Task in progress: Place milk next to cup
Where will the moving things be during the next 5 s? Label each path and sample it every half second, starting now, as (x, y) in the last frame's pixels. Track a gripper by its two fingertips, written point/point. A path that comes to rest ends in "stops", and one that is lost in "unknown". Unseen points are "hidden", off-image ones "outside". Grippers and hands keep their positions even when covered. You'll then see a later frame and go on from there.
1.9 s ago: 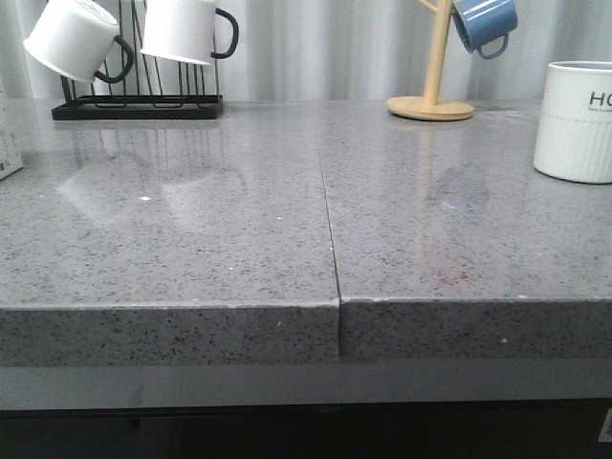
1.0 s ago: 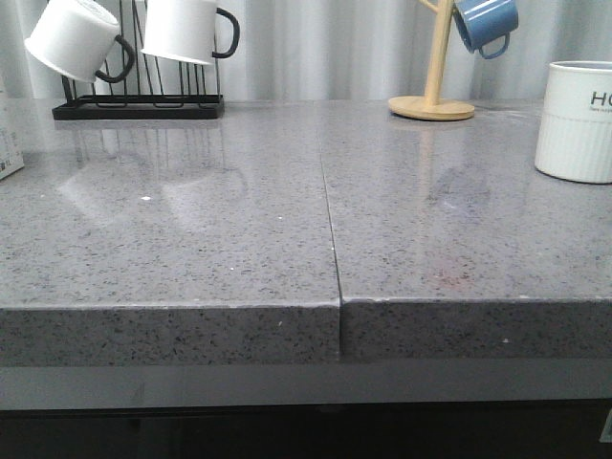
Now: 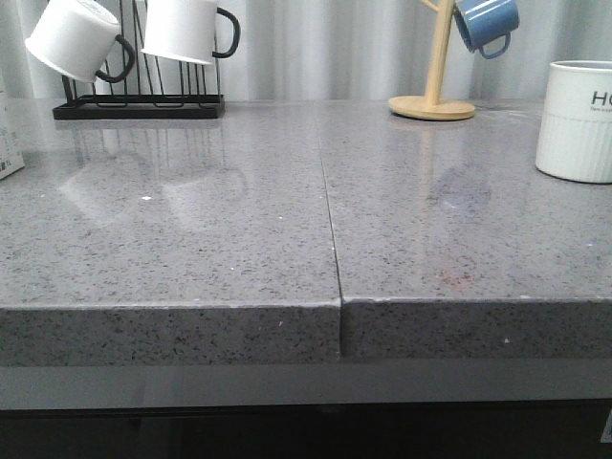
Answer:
white HOME mug: (589, 121) (589, 121) (589, 121) (589, 121) (563, 97) (507, 90) (405, 108) (343, 119) stops
robot's right gripper: outside outside outside outside outside (541, 61)/(544, 61) (404, 74)/(407, 74) (386, 109)/(389, 110) (376, 110)/(399, 110) (394, 106)/(427, 106) (531, 65)/(572, 68)

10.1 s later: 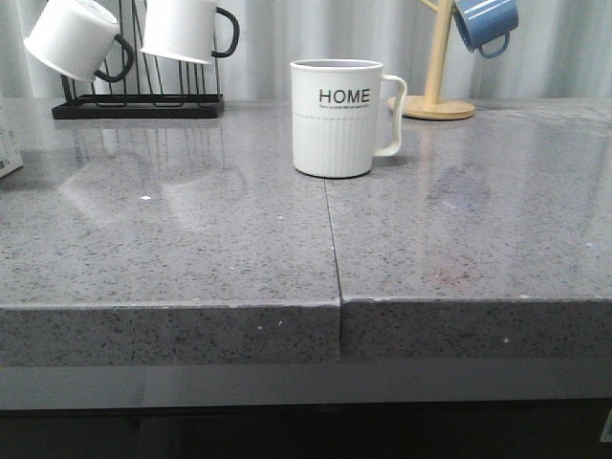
blue and white milk carton: (5, 132) (1, 132) (78, 102) (156, 71) (199, 70) (212, 77) (219, 80) (226, 87) stops
robot's left gripper: outside outside outside outside outside outside outside outside (204, 21)/(285, 4) outside outside

